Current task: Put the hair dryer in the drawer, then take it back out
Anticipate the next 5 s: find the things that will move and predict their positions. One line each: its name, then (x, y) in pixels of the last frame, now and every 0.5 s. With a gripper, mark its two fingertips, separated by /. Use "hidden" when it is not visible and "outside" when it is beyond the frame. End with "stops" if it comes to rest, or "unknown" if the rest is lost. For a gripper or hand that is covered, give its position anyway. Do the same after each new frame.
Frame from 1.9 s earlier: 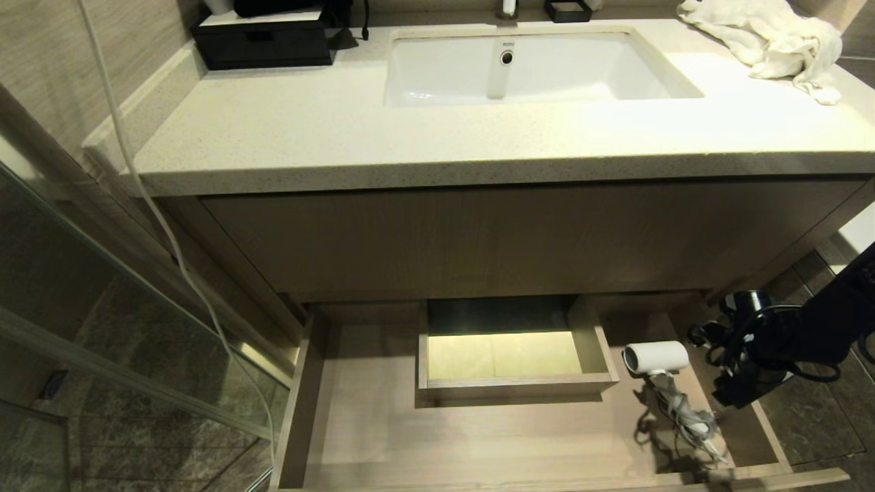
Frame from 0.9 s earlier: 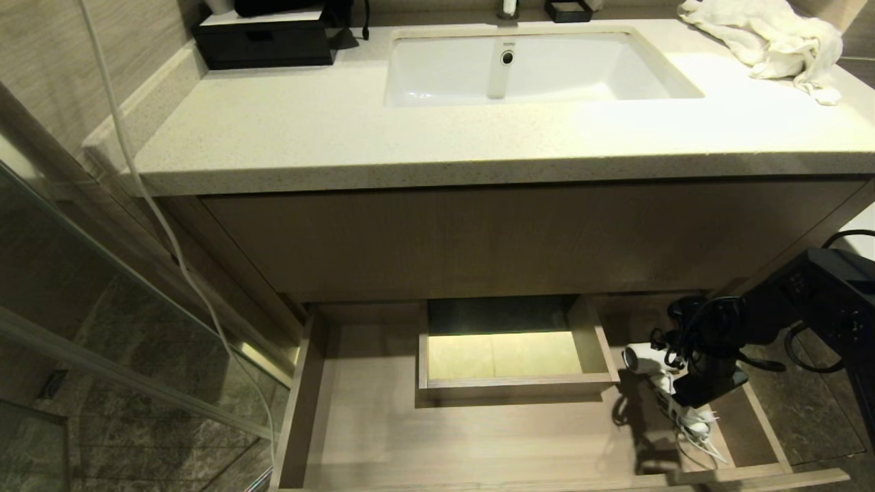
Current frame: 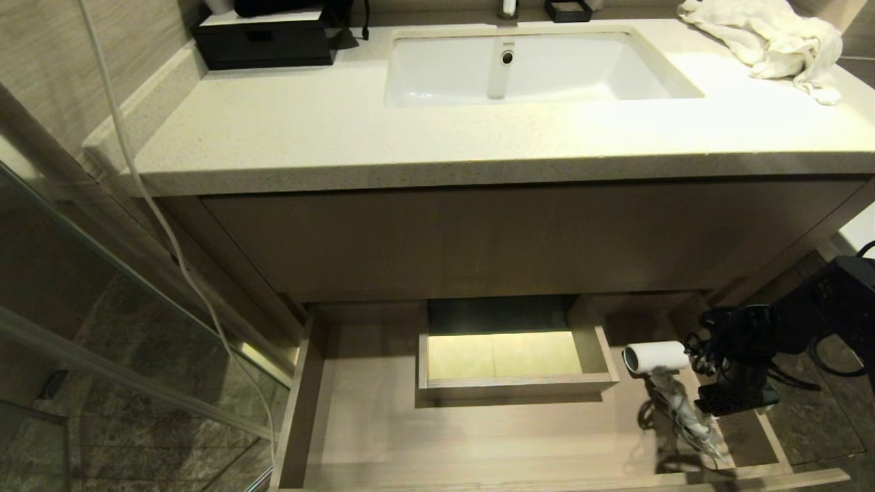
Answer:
robot's right gripper: (703, 415)/(757, 403) (720, 412)/(777, 402) (710, 414)/(767, 407) (697, 410)/(749, 404) (697, 409)/(747, 403) (692, 396)/(742, 389) (695, 393)/(745, 385) (694, 388)/(742, 379) (693, 383)/(741, 373) stops

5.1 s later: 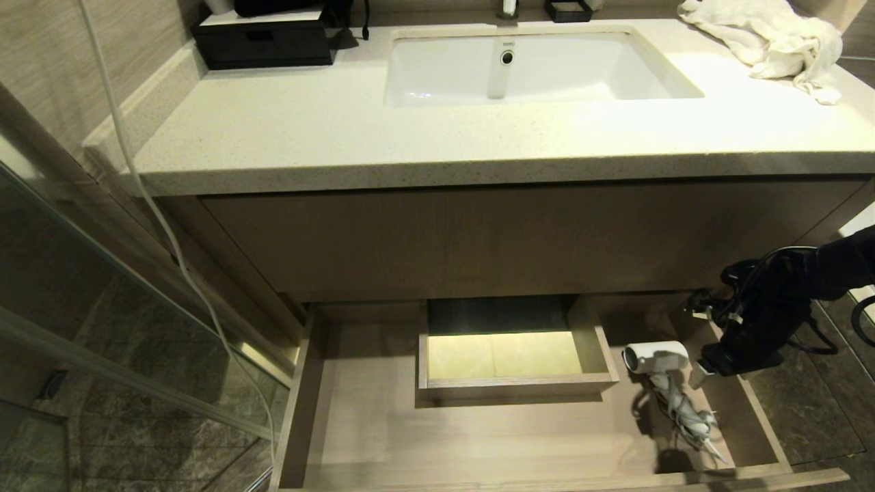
robot's right gripper: (690, 379)/(738, 368) (683, 377)/(730, 365) (671, 367)/(716, 352) (673, 365)/(718, 350) (671, 368)/(717, 352) (672, 373)/(718, 358) (674, 374)/(721, 358) (671, 372)/(718, 356) stops

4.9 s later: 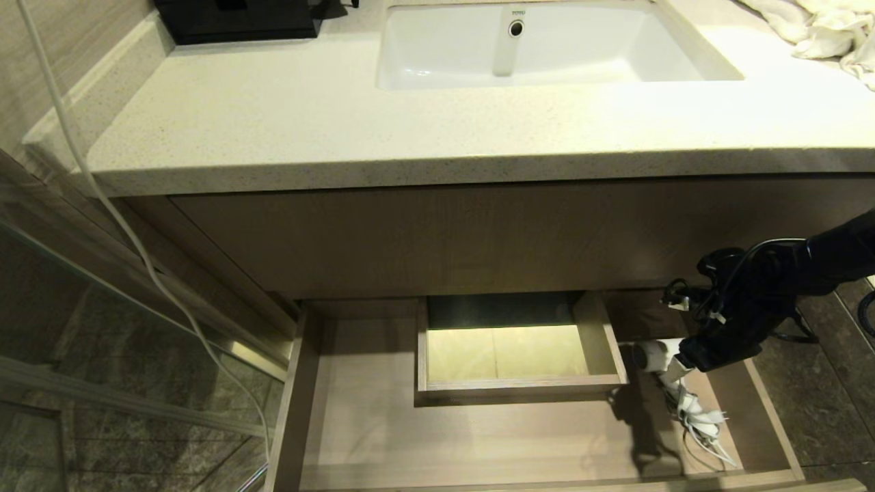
robot's right gripper: (667, 371)/(713, 355) (667, 372)/(712, 355) (684, 374)/(733, 358) (694, 384)/(745, 369) (700, 396)/(750, 382) (702, 404)/(751, 390) (690, 403)/(736, 385) (683, 412)/(729, 393) (682, 405)/(728, 388) (694, 417)/(741, 401) (694, 411)/(742, 394)

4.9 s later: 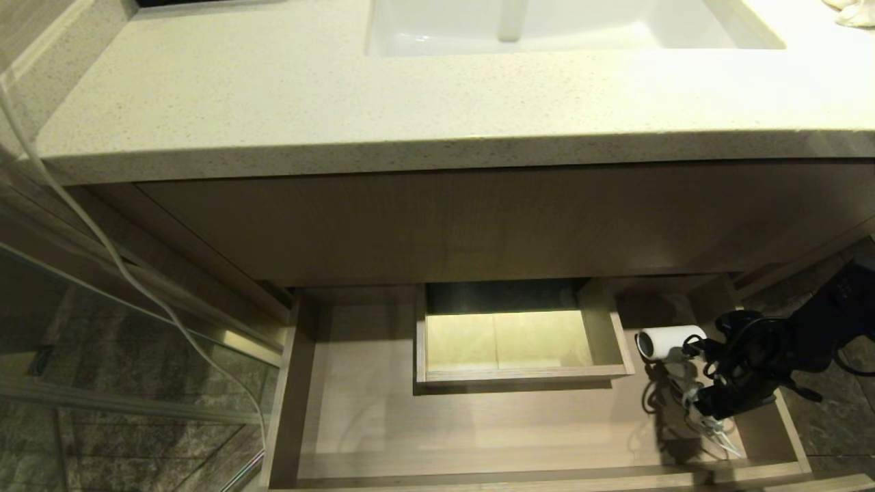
robot's right gripper: (694, 413)/(742, 396) (690, 408)/(734, 388) (685, 402)/(727, 379) (682, 398)/(724, 374) (682, 398)/(723, 373) (681, 402)/(722, 376) (682, 404)/(722, 376) (681, 410)/(720, 382) (676, 411)/(715, 383) (679, 404)/(720, 377) (683, 410)/(724, 384)

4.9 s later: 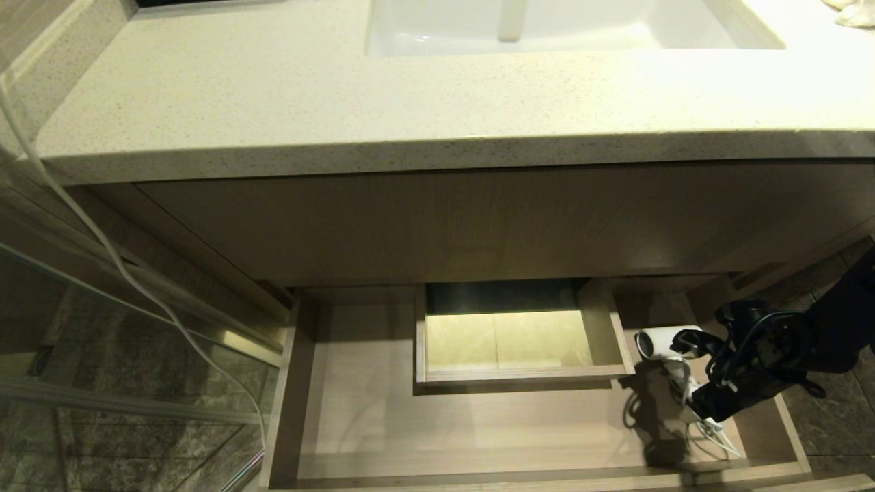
white hair dryer with cord: (688, 377) (689, 375) (694, 369) (699, 363) stops
robot's right gripper: (682, 410)/(723, 383) (683, 409)/(724, 383) (686, 407)/(728, 380) (700, 405)/(745, 381) (712, 396)/(760, 374) (710, 381)/(764, 366) (691, 387)/(744, 375) (677, 384)/(727, 372) stops

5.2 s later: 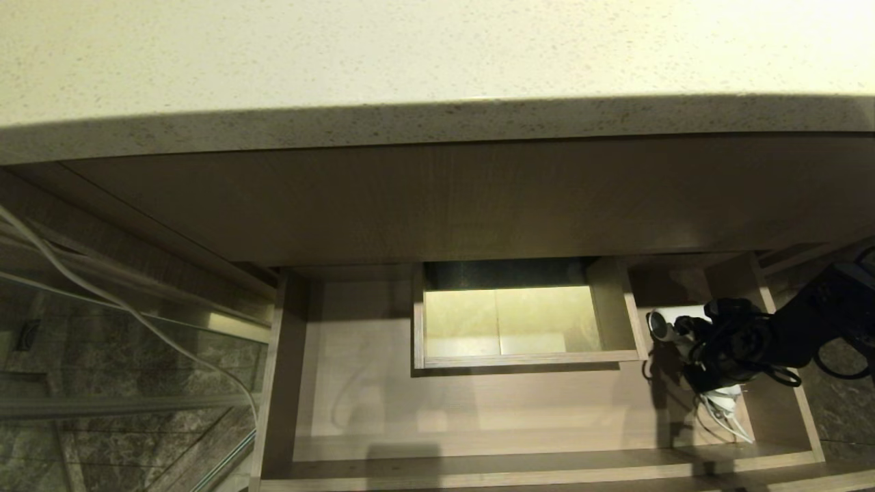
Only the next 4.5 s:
white hair dryer with cord: (700, 361) (701, 361) (706, 356) (711, 352) (714, 348) (716, 344) (716, 343) (712, 346) (707, 349) (704, 351)
robot's right gripper: (684, 380)/(719, 370) (692, 379)/(713, 373) (700, 372)/(720, 366) (708, 366)/(728, 359) (711, 361)/(730, 353) (714, 354)/(733, 346) (725, 351)/(730, 349) (729, 355)/(730, 354) (748, 377)/(749, 376) (743, 388)/(744, 387)

